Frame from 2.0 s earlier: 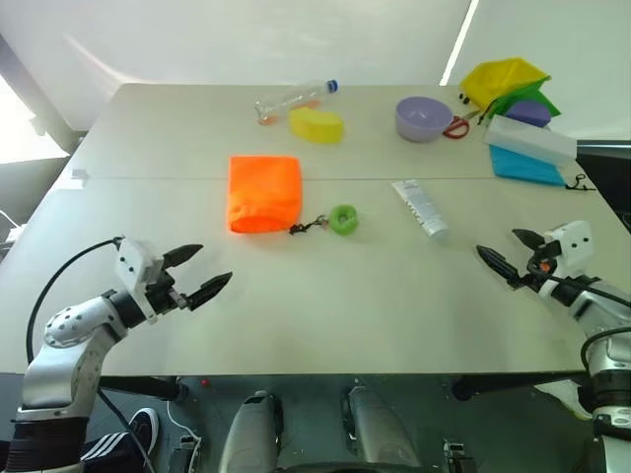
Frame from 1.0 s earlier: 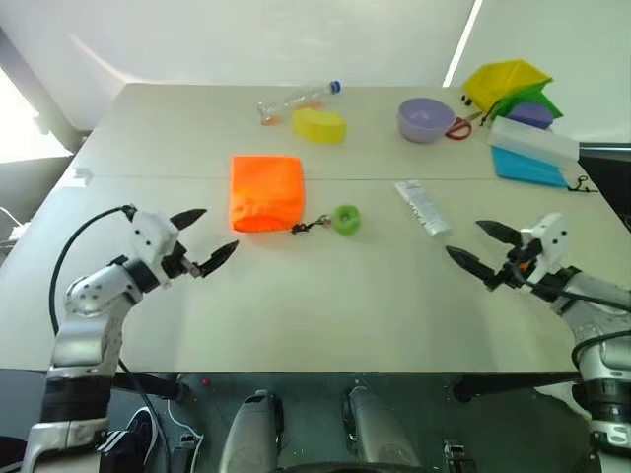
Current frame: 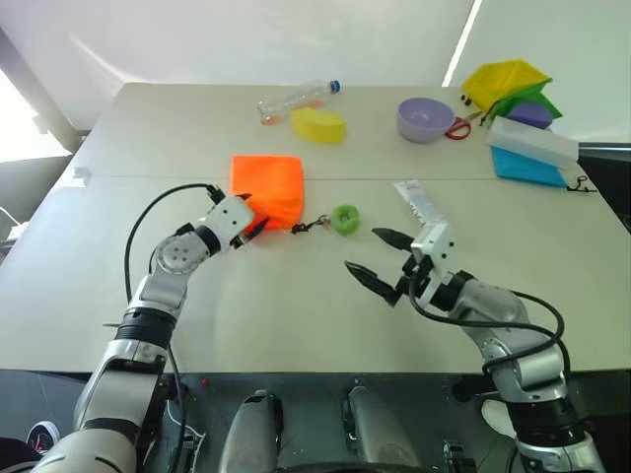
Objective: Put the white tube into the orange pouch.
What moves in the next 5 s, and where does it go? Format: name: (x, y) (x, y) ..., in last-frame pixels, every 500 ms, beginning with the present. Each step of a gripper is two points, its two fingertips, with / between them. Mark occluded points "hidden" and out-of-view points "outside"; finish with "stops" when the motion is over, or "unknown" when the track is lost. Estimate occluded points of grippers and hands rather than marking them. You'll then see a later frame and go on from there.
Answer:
orange drawstring pouch: (266, 194) (263, 199) (261, 204) (256, 208) (257, 209) (258, 209) (255, 209) (256, 207) (254, 209) stops
white tube: (422, 208) (422, 208) (422, 208) (422, 208) (422, 208) (422, 208) (347, 255) (298, 259) (291, 252) (273, 236) (252, 221)
left gripper: (251, 194)/(268, 218) (252, 208)/(265, 224) (252, 221)/(261, 230) (251, 231)/(257, 235) (255, 235)/(261, 238) (260, 232)/(266, 235) (254, 232)/(260, 236) (251, 236)/(256, 239) (253, 242)/(258, 246) (260, 236)/(266, 239) (263, 238)/(269, 241)
right gripper: (372, 230)/(344, 261) (398, 220)/(367, 247) (424, 211)/(390, 234) (447, 205)/(410, 222) (447, 221)/(424, 235) (444, 223)/(427, 232) (392, 267)/(373, 286) (335, 267)/(317, 286) (321, 258)/(304, 275) (305, 247)/(289, 259) (281, 236)/(268, 248)

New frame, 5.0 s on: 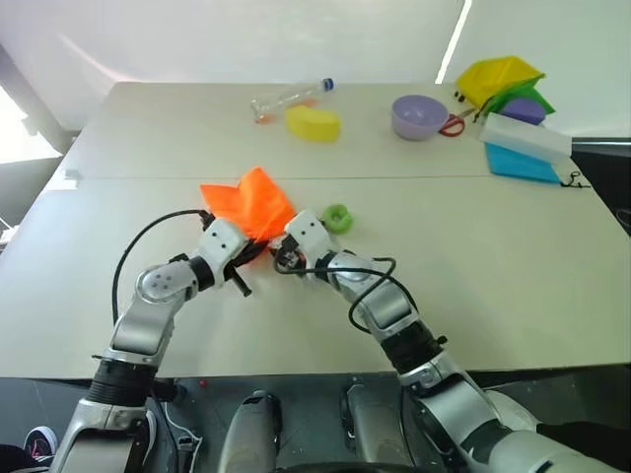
orange drawstring pouch: (250, 209) (248, 209) (247, 210) (247, 211) (245, 215) (243, 215) (244, 216) (245, 220) (248, 221) stops
green ring: (335, 218) (335, 218) (335, 218) (335, 218) (335, 218) (333, 216) (338, 217) (358, 227) (356, 229) (353, 225) (351, 223)
left gripper: (263, 238)/(269, 241) (266, 238)/(272, 241) (265, 238)/(271, 241) (262, 242)/(267, 246) (252, 253)/(258, 257) (254, 250)/(260, 254) (255, 253)/(261, 257) (258, 261)/(262, 264) (260, 236)/(276, 271) (311, 227)/(312, 262) (310, 232)/(305, 265)
right gripper: (281, 236)/(268, 248) (273, 231)/(261, 241) (264, 226)/(252, 238) (288, 213)/(264, 237) (343, 192)/(314, 223) (342, 211)/(325, 227) (344, 221)/(337, 225) (364, 231)/(357, 236) (362, 233)/(355, 239) (360, 229)/(353, 235) (357, 228)/(350, 234)

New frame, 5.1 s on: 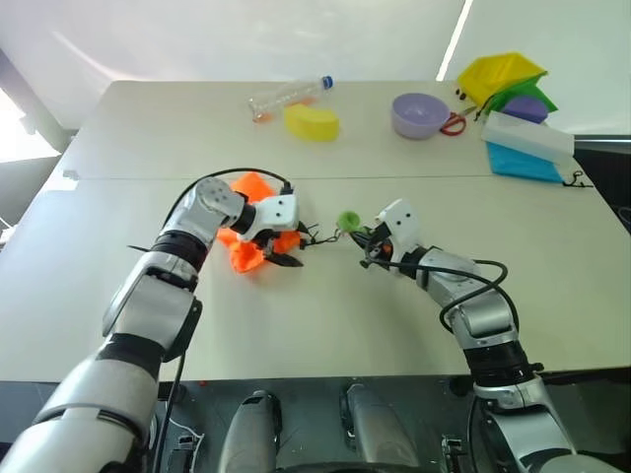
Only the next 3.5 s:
green ring: (350, 223) (350, 221) (349, 218) (357, 211) (377, 197) (380, 209) (381, 225) (383, 240)
left gripper: (310, 233)/(304, 265) (308, 236)/(304, 259) (307, 241)/(305, 253) (302, 245)/(300, 251) (289, 248)/(287, 254) (250, 236)/(258, 245) (208, 219)/(227, 231) (166, 201)/(197, 217)
right gripper: (356, 228)/(349, 234) (356, 226)/(349, 231) (356, 223)/(349, 229) (364, 216)/(357, 222) (385, 201)/(378, 207) (391, 213)/(381, 225) (396, 230)/(382, 248) (401, 246)/(384, 272)

